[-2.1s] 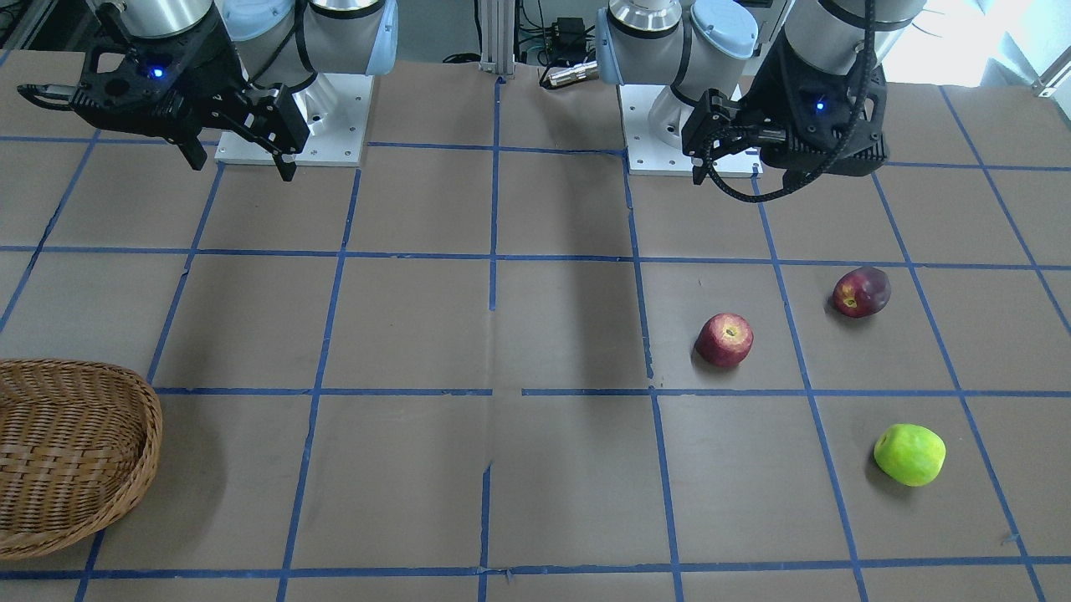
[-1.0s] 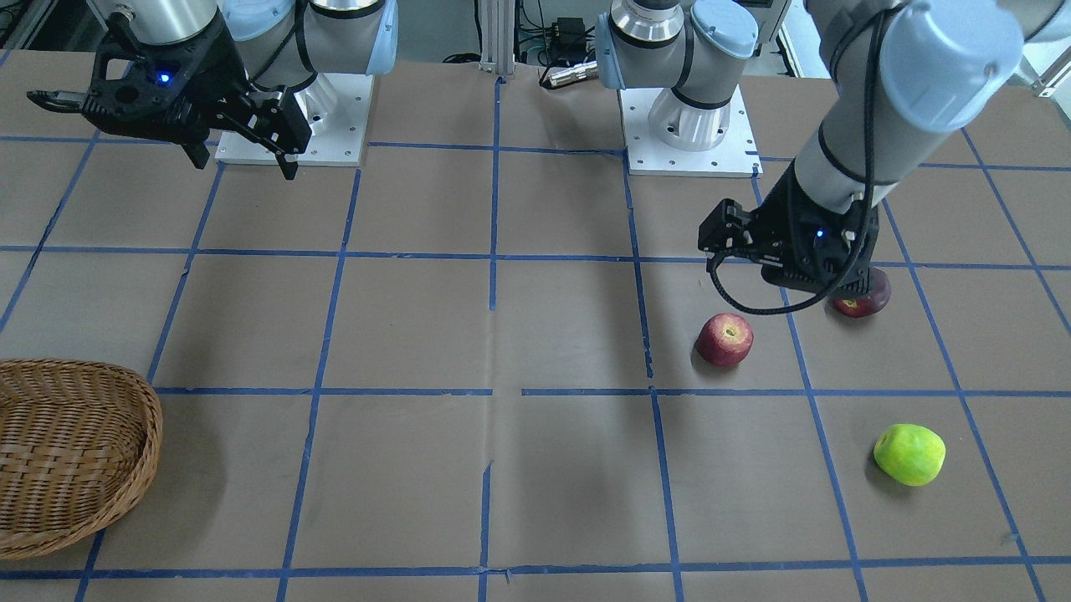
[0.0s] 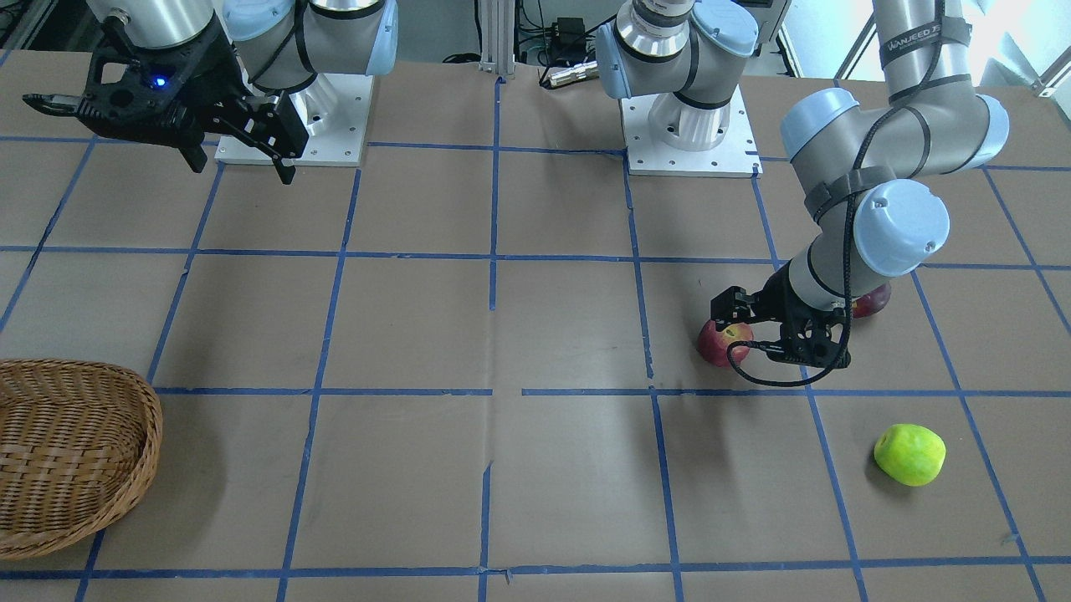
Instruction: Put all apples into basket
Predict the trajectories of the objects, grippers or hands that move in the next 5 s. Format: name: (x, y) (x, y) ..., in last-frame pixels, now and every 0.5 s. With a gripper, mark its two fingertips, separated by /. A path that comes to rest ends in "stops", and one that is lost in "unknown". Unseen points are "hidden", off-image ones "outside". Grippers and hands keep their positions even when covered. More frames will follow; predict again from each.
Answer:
red apple: (725, 339) (725, 339) (725, 341) (726, 344) (662, 355) (583, 370) (533, 386) (504, 396) stops
robot's left gripper: (777, 333)/(718, 326) (771, 338)/(714, 333) (754, 340)/(700, 339) (750, 348)/(703, 348) (692, 357)/(647, 359) (560, 375)/(512, 378) (531, 394)/(474, 396) (626, 388)/(562, 386) (831, 354)/(766, 337) (875, 307)/(821, 276) (910, 294)/(859, 263)
robot's right gripper: (288, 179)/(207, 169) (289, 182)/(208, 171) (274, 184)/(194, 172) (270, 184)/(191, 172) (270, 183)/(191, 170) (273, 186)/(194, 173) (276, 211)/(198, 198) (296, 261)/(222, 248) (412, 322)/(343, 307) (493, 360)/(431, 341) (530, 379)/(471, 362)

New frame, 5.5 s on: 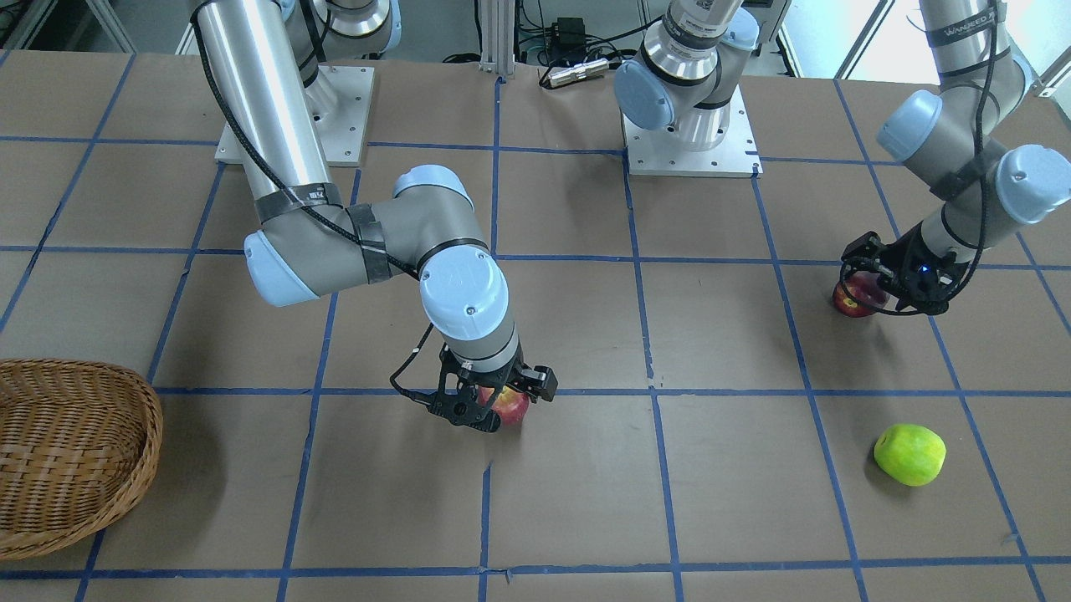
red apple: (504, 396) (447, 392) (391, 388) (266, 392) (79, 404) hidden hidden hidden hidden hidden hidden
dark purple-red apple: (860, 291) (818, 295) (776, 299) (688, 313) (560, 337) (508, 360) (508, 383) (507, 403) stops
robot's left gripper: (894, 306)/(844, 278) (885, 308)/(842, 286) (850, 298)/(803, 279) (691, 315)/(640, 307) (566, 335)/(514, 337) (518, 374)/(464, 376) (536, 402)/(473, 403) (631, 403)/(561, 397) (835, 433)/(764, 413) (933, 470)/(868, 437) (948, 486)/(885, 449)
robot's right gripper: (532, 393)/(476, 375) (526, 400)/(481, 384) (480, 391)/(432, 370) (280, 380)/(224, 360) (68, 389)/(5, 379) outside outside outside (7, 403)/outside (199, 359)/(120, 352) (404, 365)/(336, 344)

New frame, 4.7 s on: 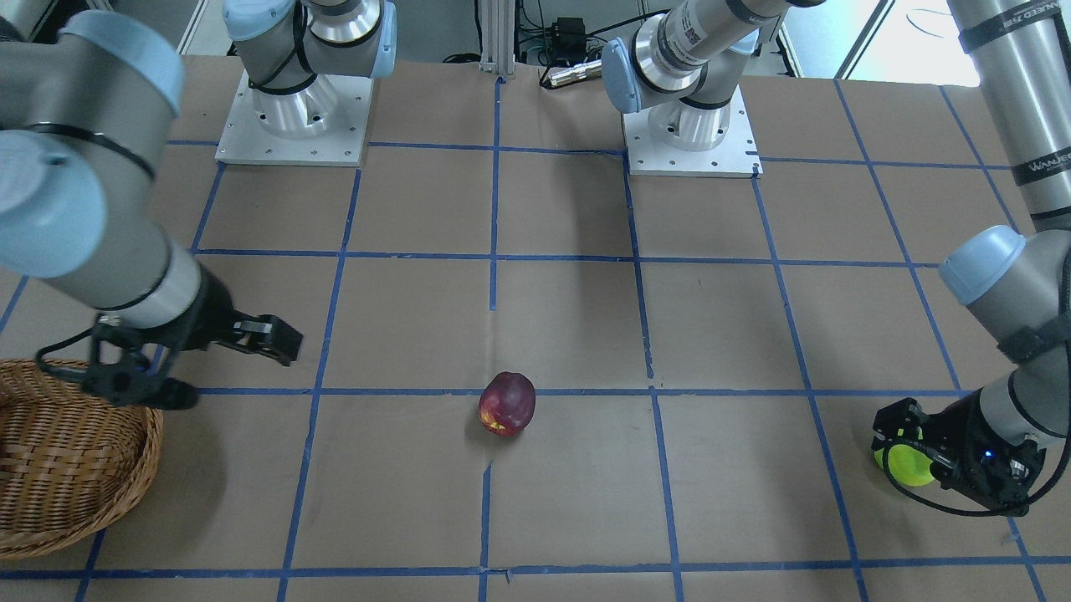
dark purple-red apple: (507, 403) (507, 405) (507, 407) (494, 406) (445, 399) (395, 392) (303, 397) (172, 416) (40, 435) (7, 439) (6, 437)
green apple: (909, 455) (906, 452) (904, 449) (879, 441) (786, 418) (694, 396) (619, 384) (563, 382) (507, 380) (493, 379) (491, 377)
robot's left gripper: (940, 481)/(876, 445) (948, 482)/(886, 446) (921, 470)/(874, 442) (900, 446)/(855, 420) (804, 406)/(761, 384) (719, 387)/(677, 374) (580, 386)/(534, 379) (525, 379)/(480, 375) (531, 384)/(470, 377) (592, 378)/(526, 368) (733, 295)/(659, 282)
robot's right gripper: (281, 357)/(206, 343) (447, 375)/(382, 350) (519, 396)/(460, 372) (536, 404)/(480, 381) (534, 412)/(482, 391) (488, 408)/(441, 387) (277, 383)/(222, 363) (115, 388)/(53, 379) (53, 427)/outside (43, 435)/outside (44, 413)/outside

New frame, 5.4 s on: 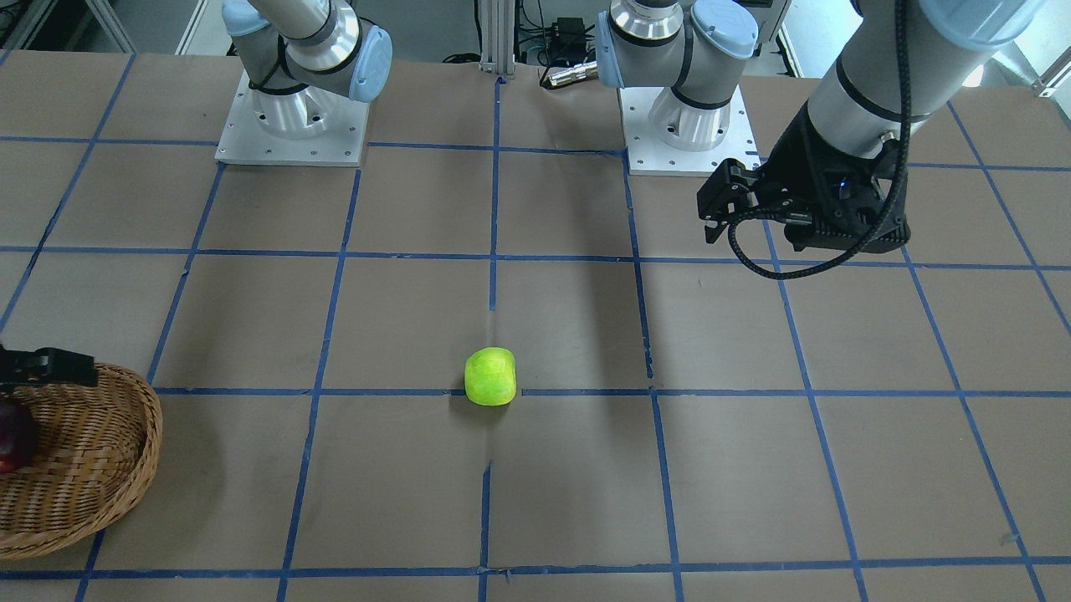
green apple: (490, 376) (490, 376) (490, 376) (490, 376) (490, 376) (467, 373) (430, 367) (392, 362) (284, 375) (165, 392) (60, 407)
robot's left gripper: (788, 245)/(709, 237) (787, 241)/(709, 235) (789, 237)/(710, 231) (792, 235)/(712, 230) (787, 232)/(707, 226) (790, 228)/(709, 222) (794, 238)/(712, 232) (790, 271)/(710, 265) (784, 280)/(705, 273) (786, 280)/(706, 273) (792, 274)/(711, 267)
robot's right gripper: (93, 379)/(17, 383) (299, 351)/(227, 349) (438, 362)/(369, 359) (503, 377)/(437, 379) (517, 374)/(454, 377) (517, 375)/(457, 375) (510, 383)/(465, 383) (441, 370)/(390, 367) (209, 362)/(152, 364) (95, 392)/(35, 398) (92, 407)/(34, 413)

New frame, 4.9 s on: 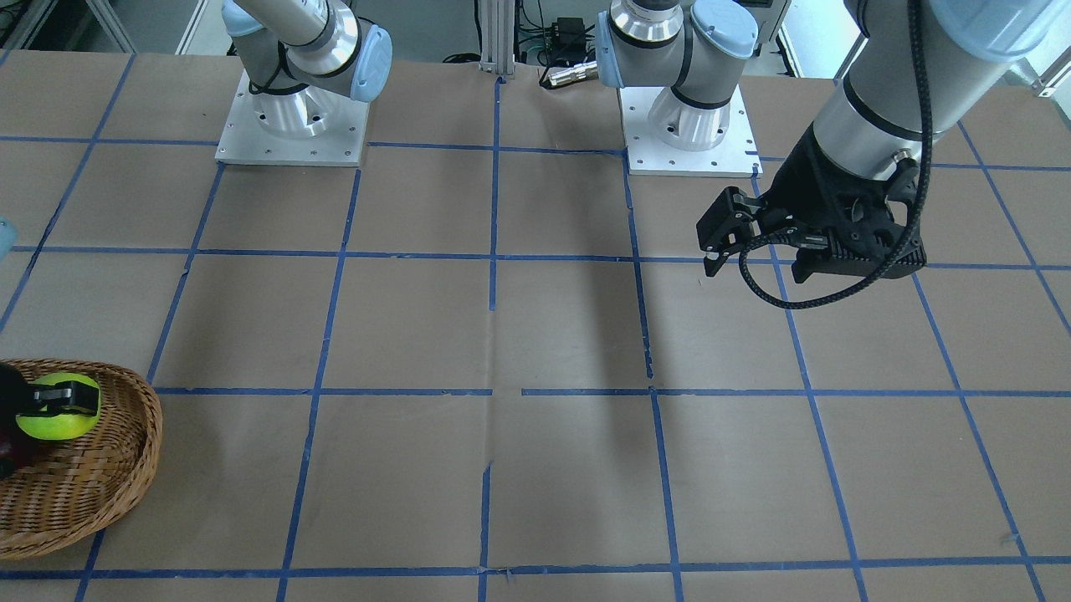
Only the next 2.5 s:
green apple: (59, 406) (69, 409) (80, 412) stops
robot's left gripper: (790, 276)/(710, 270) (771, 236)/(692, 234) (745, 197)/(664, 194) (793, 203)/(713, 205) (797, 231)/(719, 231) (812, 222)/(730, 222)
robot's right gripper: (90, 407)/(31, 413) (93, 407)/(18, 414) (86, 373)/(5, 382) (171, 327)/(88, 322) (273, 239)/(187, 230) (292, 198)/(210, 190)

